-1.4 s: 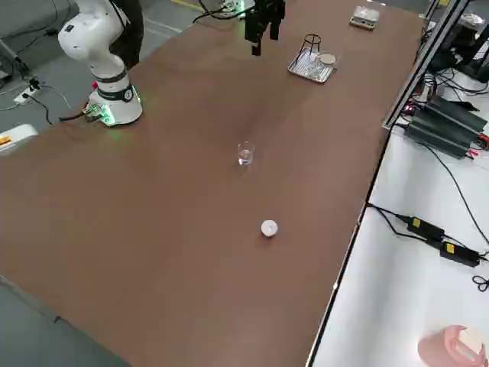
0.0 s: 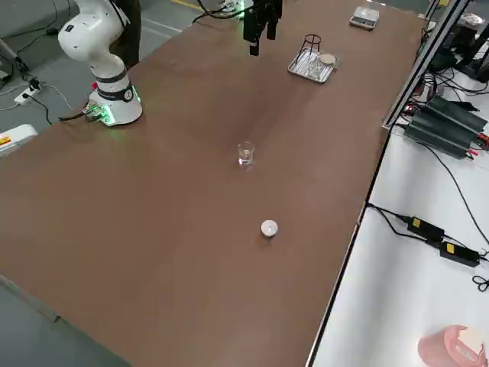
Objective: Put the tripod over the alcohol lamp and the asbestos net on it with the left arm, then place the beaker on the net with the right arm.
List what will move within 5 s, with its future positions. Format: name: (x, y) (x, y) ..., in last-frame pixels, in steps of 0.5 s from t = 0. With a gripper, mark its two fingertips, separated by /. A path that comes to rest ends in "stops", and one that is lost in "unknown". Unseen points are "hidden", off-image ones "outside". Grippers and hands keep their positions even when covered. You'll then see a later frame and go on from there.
robot's left gripper: outside outside (343, 17)/(350, 11) (334, 39)/(340, 33) (330, 44)/(336, 39) (319, 60)/(325, 54) (316, 63)/(322, 58) stops
robot's right gripper: (254, 53)/(270, 39) (256, 51)/(271, 36) (261, 49)/(272, 34) (261, 54)/(263, 33) (258, 83)/(250, 58) (255, 122)/(236, 99) (253, 130)/(231, 111) (248, 152)/(227, 135) (246, 160)/(225, 145) (243, 165)/(222, 151) (243, 166)/(223, 154)

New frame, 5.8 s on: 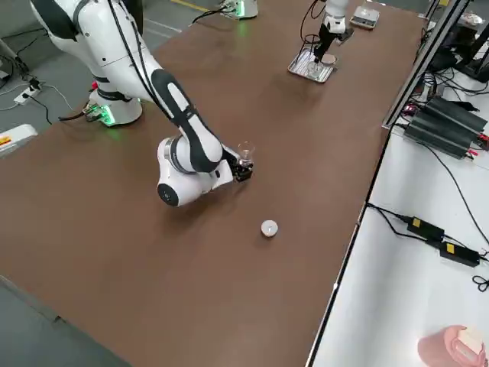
glass alcohol lamp: (315, 68) (318, 64) (314, 64) (301, 70) (287, 75) (280, 82) stops
robot's left gripper: (317, 61)/(319, 59) (318, 60)/(320, 58) (322, 52)/(324, 50) (310, 55)/(311, 52) (290, 66)/(292, 63) (280, 73)/(282, 71) (281, 76)/(282, 74) (281, 76)/(283, 73) (289, 69)/(293, 63) (319, 39)/(321, 33) (326, 21)/(325, 15)
robot's right gripper: (251, 165)/(232, 153) (252, 166)/(233, 154) (253, 166)/(234, 154) (256, 164)/(237, 153) (257, 163)/(238, 152) (259, 162)/(239, 151) stops

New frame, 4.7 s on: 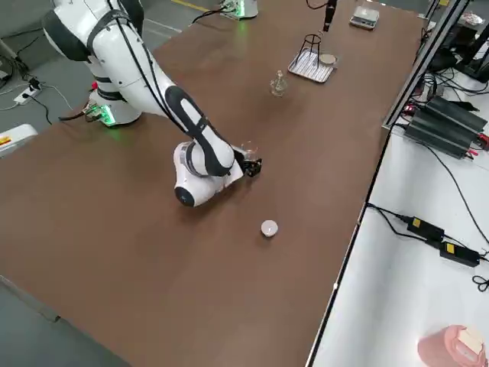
black metal tripod: (309, 50) (309, 50) (309, 50) (309, 50) (309, 50) (309, 50) (309, 50) (310, 48) (312, 42) (314, 36) (310, 38)
robot's left gripper: (326, 30)/(326, 25) (324, 21)/(324, 15) (315, 33)/(315, 27) (310, 37)/(310, 32) (309, 38)/(309, 32) (310, 38)/(310, 34) (309, 38)/(310, 35) (309, 38)/(309, 36) (310, 37)/(310, 37) (315, 27)/(316, 26) (316, 25)/(316, 24)

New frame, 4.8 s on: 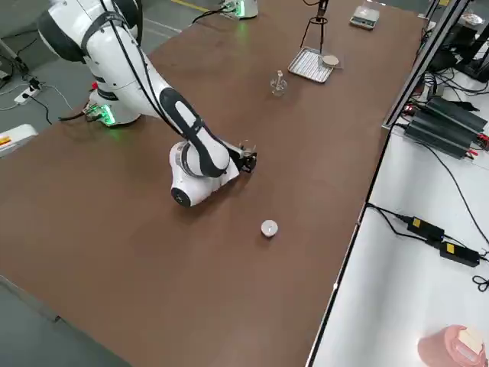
black metal tripod: (316, 33) (301, 46) (287, 56) (277, 65) (277, 73) (277, 74) stops
robot's left gripper: (318, 21)/(318, 20) (305, 34)/(306, 33) (286, 43)/(287, 42) (281, 54)/(281, 53) (281, 61)/(282, 60) (279, 60)/(279, 59) (283, 61)/(283, 60) (283, 63)/(283, 62) stops

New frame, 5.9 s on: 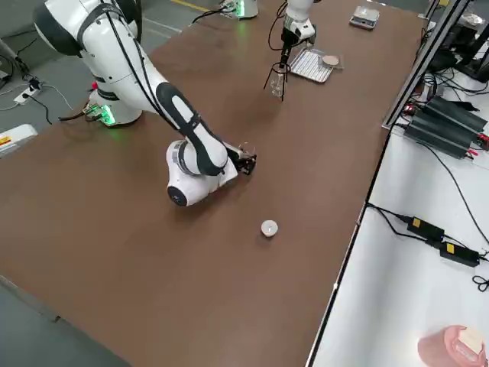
robot's left gripper: (282, 66)/(283, 61) (283, 66)/(284, 59) (289, 56)/(290, 50) (335, 24)/(334, 18) (361, 14)/(361, 11) (366, 19)/(367, 20) (367, 27)/(366, 31) (360, 37)/(359, 43) (349, 45)/(350, 51) (346, 47)/(346, 53) (342, 48)/(343, 54)

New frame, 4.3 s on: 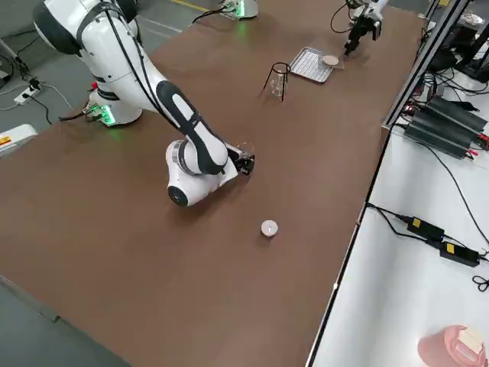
asbestos wire net: (330, 60) (330, 60) (330, 60) (330, 60) (330, 60) (339, 56) (338, 51) (334, 47) (322, 56) (305, 60) (289, 60)
robot's left gripper: (346, 46)/(346, 53) (343, 48)/(343, 54) (342, 49)/(342, 54) (341, 50)/(341, 54) (341, 52)/(341, 52) (348, 45)/(348, 45) (358, 34)/(358, 35) (348, 34)/(348, 34) (332, 47)/(332, 47) (314, 51)/(314, 51) (301, 48)/(301, 49)

